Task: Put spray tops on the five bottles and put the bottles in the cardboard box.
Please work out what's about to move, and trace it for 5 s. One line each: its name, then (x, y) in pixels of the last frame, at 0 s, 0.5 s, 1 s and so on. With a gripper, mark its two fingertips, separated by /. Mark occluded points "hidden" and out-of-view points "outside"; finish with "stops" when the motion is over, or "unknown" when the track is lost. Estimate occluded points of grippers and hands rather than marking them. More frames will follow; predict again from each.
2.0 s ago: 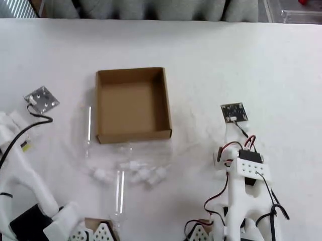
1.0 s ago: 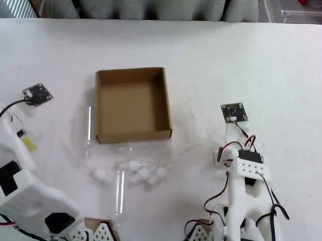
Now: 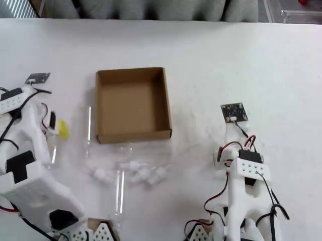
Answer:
clear plastic bottle: (49, 144) (55, 143) (57, 142) (55, 140) (59, 140) (59, 140) (58, 139) (57, 141) (58, 144) (61, 148) (63, 149)
left gripper: (38, 131)/(68, 138) (39, 129)/(70, 131) (37, 129)/(68, 129) (34, 130)/(64, 129) (38, 127)/(67, 124) (42, 126)/(72, 123) (43, 126)/(68, 123) (45, 126)/(71, 125) (46, 127)/(73, 127) (48, 134)/(77, 133) (50, 137)/(79, 136)

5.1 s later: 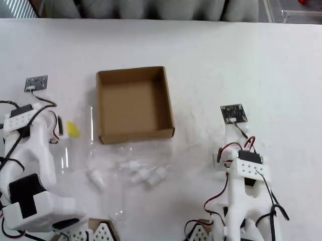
clear plastic bottle: hidden hidden hidden hidden hidden (279, 193) (275, 180) (269, 168) (267, 164) stops
left gripper: (50, 138)/(80, 136) (49, 136)/(76, 139) (48, 136)/(74, 139) stops
right gripper: (227, 169)/(235, 168) (227, 169)/(235, 168) (231, 165)/(239, 164) (234, 161)/(242, 161) (245, 163)/(253, 163) (260, 169)/(268, 169) (261, 164)/(269, 165) (248, 162)/(256, 162) (220, 164)/(227, 161) (185, 172)/(190, 165) (165, 187)/(165, 175)

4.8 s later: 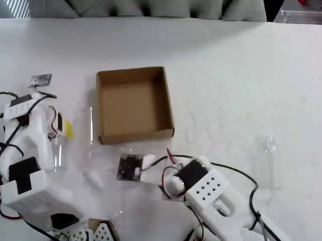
clear plastic bottle: (59, 148) (59, 148) (59, 148) (52, 140) (46, 132) (39, 124) (46, 108) (55, 103) (73, 115) (96, 126) (118, 137)
white spray top: hidden hidden hidden hidden hidden (222, 97) (236, 55) (239, 32) (217, 36) (182, 41) (147, 47)
left gripper: (48, 136)/(72, 139) (48, 136)/(72, 139) (48, 136)/(72, 139) (40, 125)/(66, 126) (32, 115)/(59, 114) (24, 104)/(52, 102) (25, 91)/(61, 86) (33, 87)/(74, 84) (55, 98)/(95, 100) (80, 108)/(119, 115) (106, 118)/(142, 130)
right gripper: (169, 187)/(170, 177) (160, 188)/(158, 173) (158, 183)/(156, 170) (178, 155)/(181, 146) (197, 127)/(206, 122) (216, 99)/(231, 98) (227, 60)/(248, 58) (228, 41)/(255, 36) (206, 49)/(235, 40) (173, 52)/(197, 42) (139, 55)/(159, 44)

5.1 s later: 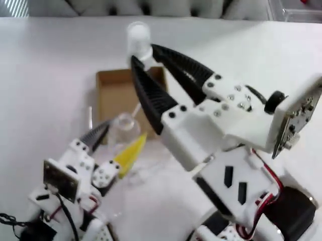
clear plastic bottle: (122, 139) (124, 139) (123, 139) (120, 137) (119, 136) (119, 135) (119, 135) (115, 133) (109, 121) (108, 99) (110, 97)
white spray top: (140, 48) (132, 46) (122, 57) (122, 74) (123, 88) (123, 102) (123, 102) (112, 99) (96, 84) (96, 57) (89, 52)
left gripper: (111, 120)/(147, 133) (115, 120)/(149, 133) (114, 121)/(144, 139) (110, 119)/(139, 137) (110, 118)/(138, 138) (110, 118)/(136, 140) (110, 118)/(136, 140) (101, 113)/(132, 128) (89, 98)/(126, 102) (91, 78)/(126, 80) (87, 76)/(128, 77)
right gripper: (133, 56)/(152, 45) (125, 55)/(145, 43) (115, 64)/(133, 54) (116, 82)/(132, 73) (117, 87)/(129, 80) (117, 92)/(126, 86) (111, 84)/(118, 81) (130, 86)/(135, 82) (145, 100)/(151, 96) (126, 133)/(130, 129) (123, 140)/(127, 136)

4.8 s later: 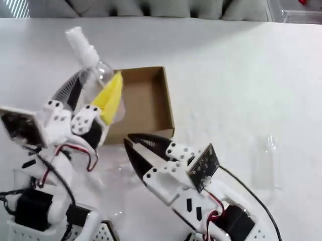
clear plastic bottle: (102, 91) (122, 104) (118, 111) (115, 98) (113, 84) (114, 70) (113, 75) (112, 76) stops
white spray top: (83, 48) (99, 58) (91, 74) (88, 64) (89, 52) (99, 37) (102, 46) (102, 48) (101, 50) (101, 51) (105, 50)
left gripper: (80, 72)/(120, 72) (98, 83)/(140, 85) (91, 93)/(135, 96) (89, 81)/(130, 82) (90, 69)/(126, 66) (100, 56)/(126, 54) (102, 62)/(125, 61) (100, 63)/(123, 62) (99, 64)/(121, 62) stops
right gripper: (124, 139)/(128, 135) (122, 141)/(125, 137) (121, 143)/(124, 139) (152, 132)/(156, 130) (177, 124)/(181, 123) stops

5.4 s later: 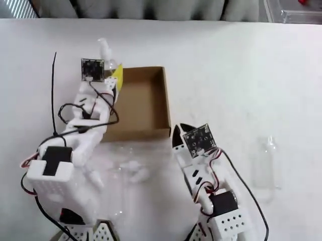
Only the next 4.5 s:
white spray top: (105, 50) (103, 52) (103, 58) stops
left gripper: (100, 65)/(121, 64) (97, 67)/(122, 65) (93, 70)/(125, 71) (90, 73)/(125, 76) (79, 92)/(115, 93) (66, 116)/(105, 115) (69, 139)/(98, 139) (87, 153)/(98, 154) (92, 151)/(105, 153) (98, 151)/(109, 153)

